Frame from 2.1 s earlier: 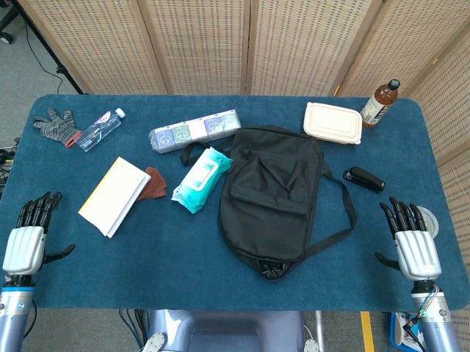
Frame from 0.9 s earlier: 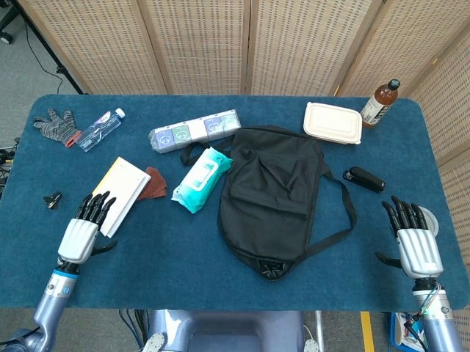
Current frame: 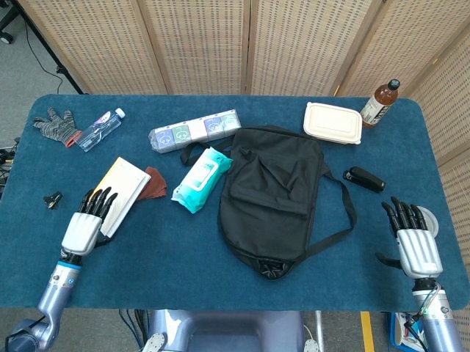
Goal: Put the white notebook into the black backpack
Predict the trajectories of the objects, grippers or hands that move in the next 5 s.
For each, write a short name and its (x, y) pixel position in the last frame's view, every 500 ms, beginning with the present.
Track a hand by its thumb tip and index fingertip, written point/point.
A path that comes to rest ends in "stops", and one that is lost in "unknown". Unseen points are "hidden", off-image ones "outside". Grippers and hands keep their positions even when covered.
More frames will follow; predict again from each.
white notebook: (115, 197) (115, 196) (113, 191) (110, 186) (108, 179) (105, 175) (103, 175) (103, 175) (103, 175) (104, 174) (114, 170)
left robot hand: (112, 238)/(117, 193) (109, 234)/(117, 192) (108, 222)/(111, 211) (104, 212)/(106, 204) (100, 198)/(102, 192) (96, 188)/(96, 184) (87, 185)/(87, 180) (87, 185)/(87, 180) (87, 185)/(87, 180) (86, 184)/(86, 179) (90, 181)/(90, 176)
right robot hand: (376, 254)/(382, 203) (374, 255)/(380, 204) (364, 263)/(366, 210) (342, 266)/(342, 214) (312, 269)/(306, 216) (292, 269)/(283, 223) (280, 266)/(273, 234) (275, 255)/(269, 230) (273, 242)/(267, 226) (268, 236)/(265, 225) (254, 224)/(249, 213)

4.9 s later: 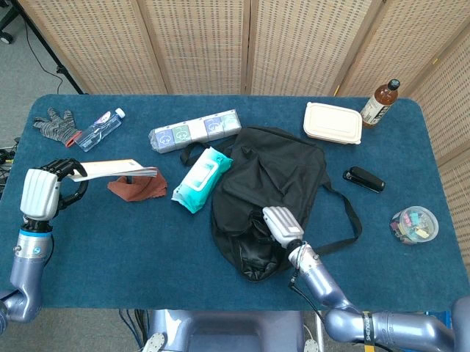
white notebook: (109, 170) (130, 171) (155, 175) (189, 186) (210, 197) (223, 208) (228, 209) (231, 213) (242, 210) (245, 208) (250, 209)
left robot hand: (87, 180)/(86, 175) (105, 183)/(104, 177) (128, 186)/(128, 180) (167, 198)/(168, 191) (193, 216)/(199, 209) (206, 225)/(212, 217) (213, 225)/(220, 218) (229, 229)/(236, 224) (242, 228)/(250, 222) (255, 228)/(264, 221) (261, 232)/(269, 223)
right robot hand: (256, 228)/(251, 217) (243, 210)/(239, 199) (267, 178)/(264, 166) (269, 167)/(265, 155) (272, 163)/(268, 151) (275, 161)/(272, 150) (279, 162)/(275, 150) (279, 164)/(275, 153) (277, 170)/(272, 158) stops

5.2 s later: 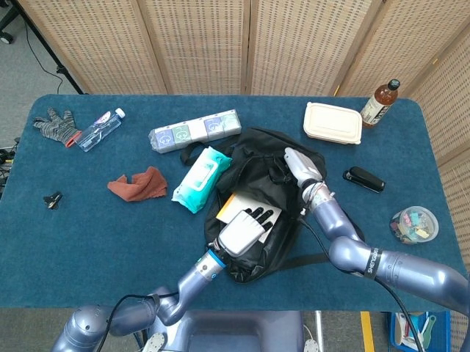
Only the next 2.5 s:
left robot hand: (263, 233)/(272, 224) (263, 236)/(280, 220) (243, 232)/(259, 209) (198, 224)/(206, 186) (152, 212)/(150, 162) (129, 202)/(118, 153)
right robot hand: (278, 172)/(274, 161) (281, 171)/(278, 160) (286, 170)/(282, 159) (283, 183)/(279, 170) (259, 226)/(261, 187) (260, 244)/(259, 189)

